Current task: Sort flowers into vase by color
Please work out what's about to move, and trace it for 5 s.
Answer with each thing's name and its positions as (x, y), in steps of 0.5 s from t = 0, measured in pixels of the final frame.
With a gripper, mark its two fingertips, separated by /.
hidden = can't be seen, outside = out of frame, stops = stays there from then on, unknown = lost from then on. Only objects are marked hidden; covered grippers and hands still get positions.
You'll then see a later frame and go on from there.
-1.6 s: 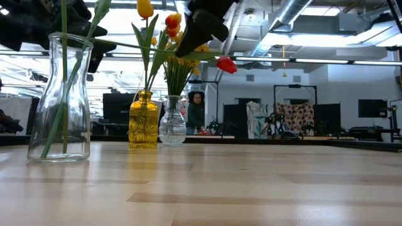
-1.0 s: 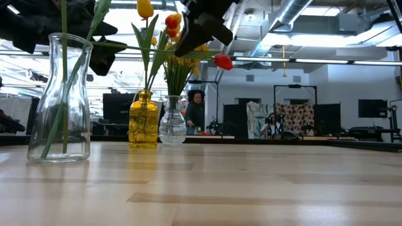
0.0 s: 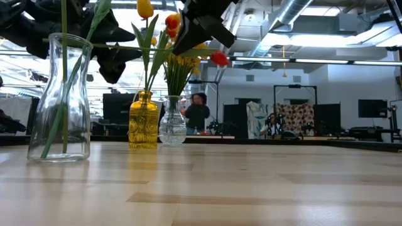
red tulip with green stem: (143, 50) (137, 45) (130, 40) (123, 35) (125, 40) (127, 44) (128, 46) (128, 35) (110, 28) (86, 16) (66, 4)
robot's left gripper: (140, 53)/(134, 39) (140, 53)/(134, 39) (142, 50)/(138, 35) (142, 47)/(137, 31) (146, 46)/(142, 33) (144, 41)/(144, 41) (144, 41)/(144, 41) (137, 28)/(137, 28) (111, 27)/(111, 27) (76, 23)/(76, 23) (67, 0)/(67, 0)
robot's right gripper: (176, 53)/(175, 52) (169, 47)/(169, 45) (166, 43)/(165, 42) (162, 38)/(161, 37) (161, 39)/(160, 37) (162, 39)/(160, 37) (162, 41)/(158, 32) (179, 41)/(176, 32) (206, 40)/(203, 33) (236, 34)/(234, 29) (235, 40)/(234, 36)

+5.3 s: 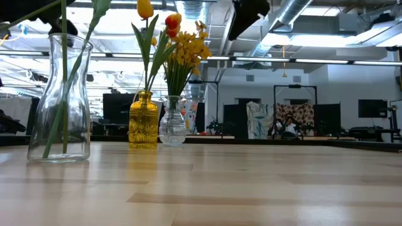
red tulip with green stem: (53, 4) (53, 5) (55, 5) (59, 6) (64, 6) (66, 2) (68, 2) (73, 3) (79, 4) (82, 4) (82, 4)
robot's right gripper: (230, 41)/(230, 37) (227, 46)/(228, 44) (226, 49)/(227, 47) (225, 49)/(226, 47) (226, 49)/(227, 47) (226, 49)/(227, 47) (226, 49)/(227, 47) (226, 49)/(227, 47) (226, 49)/(227, 47) (211, 39)/(213, 42) (207, 32)/(206, 38)

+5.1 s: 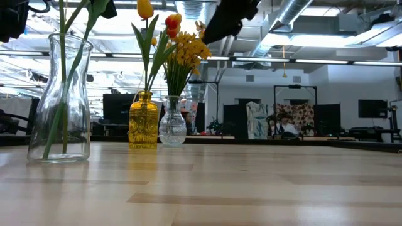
red tulip with green stem: (82, 4) (82, 4) (82, 4) (83, 4) (84, 4) (84, 4) (84, 4) (86, 4) (88, 4) (90, 4) (95, 5)
robot's right gripper: (203, 36)/(202, 43) outside outside outside outside outside outside outside outside outside outside

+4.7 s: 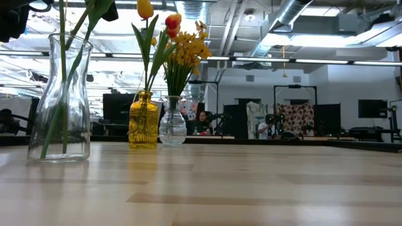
red tulip with green stem: (92, 4) (98, 5) (103, 7) (107, 8) (110, 8) (112, 9) (115, 9) (115, 9) (112, 11) (108, 13) (107, 14)

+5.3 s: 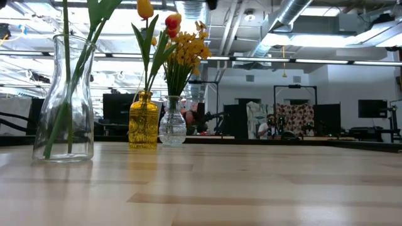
robot's left gripper: outside outside outside (90, 6)/(90, 6) (101, 34)/(101, 34) (104, 43)/(104, 43) (102, 47)/(102, 47) (102, 44)/(102, 44) (103, 44)/(103, 44) (103, 43)/(103, 43) (102, 47)/(102, 47)
robot's right gripper: outside outside outside (284, 10)/(284, 11) (275, 50)/(274, 50) (281, 75)/(281, 76) (295, 73)/(295, 74) (307, 74)/(306, 74) (311, 60)/(311, 61) (306, 63)/(306, 64) (306, 80)/(305, 80)

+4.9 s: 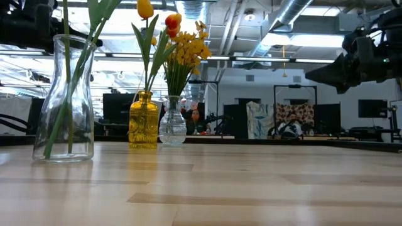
robot's left gripper: (102, 44)/(102, 44) (103, 60)/(103, 60) (98, 44)/(98, 44) (106, 49)/(106, 49) (107, 59)/(107, 59) stops
robot's right gripper: (306, 77)/(306, 78) (305, 88)/(305, 89) stops

